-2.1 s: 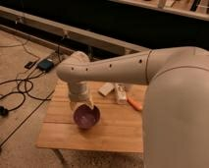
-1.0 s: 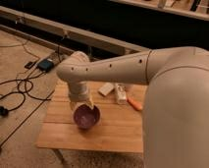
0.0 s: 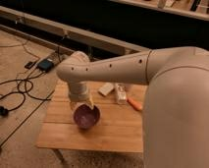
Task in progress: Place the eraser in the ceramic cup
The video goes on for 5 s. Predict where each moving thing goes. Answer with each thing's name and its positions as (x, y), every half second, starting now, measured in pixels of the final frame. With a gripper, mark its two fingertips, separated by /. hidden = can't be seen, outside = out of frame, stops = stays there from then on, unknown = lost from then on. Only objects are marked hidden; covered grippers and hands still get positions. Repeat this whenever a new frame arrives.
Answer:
robot's right gripper: (73, 110)/(93, 108) (73, 108)/(93, 105) (71, 97)/(90, 94) (64, 89)/(82, 86) (60, 87)/(77, 86) (59, 88)/(76, 88) (61, 91)/(77, 92) (63, 94)/(79, 95) (67, 93)/(82, 95) (66, 95)/(81, 96) (72, 96)/(77, 97)

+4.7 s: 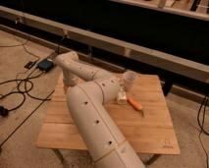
black eraser with orange label: hidden hidden hidden (76, 83) (81, 79) (92, 75) (101, 72) (109, 72) (116, 73) (122, 74) (124, 73)
robot's right gripper: (68, 95)/(79, 96) (74, 96)/(76, 97) (75, 93)/(76, 93) (78, 88)/(79, 88) (83, 82)/(84, 83) (92, 78)/(94, 79) (99, 77)/(100, 78) (106, 76)/(107, 77) (115, 77)/(115, 78) (120, 78)/(120, 80) (120, 76)/(120, 77)

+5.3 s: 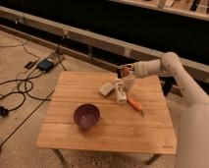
black eraser with orange label: (124, 72) (125, 73) (126, 74) (128, 73) (129, 73) (130, 73) (130, 73) (130, 72) (130, 72) (131, 72) (131, 73)
robot's right gripper: (121, 75)/(121, 76) (120, 76)/(120, 77) (123, 77)/(123, 78) (126, 77)/(126, 78) (126, 76)/(125, 77) (126, 76)/(125, 77) (127, 75)/(127, 76) (127, 75)/(126, 76) (125, 72)/(124, 76) (130, 66)/(124, 80) (132, 67)/(124, 82)

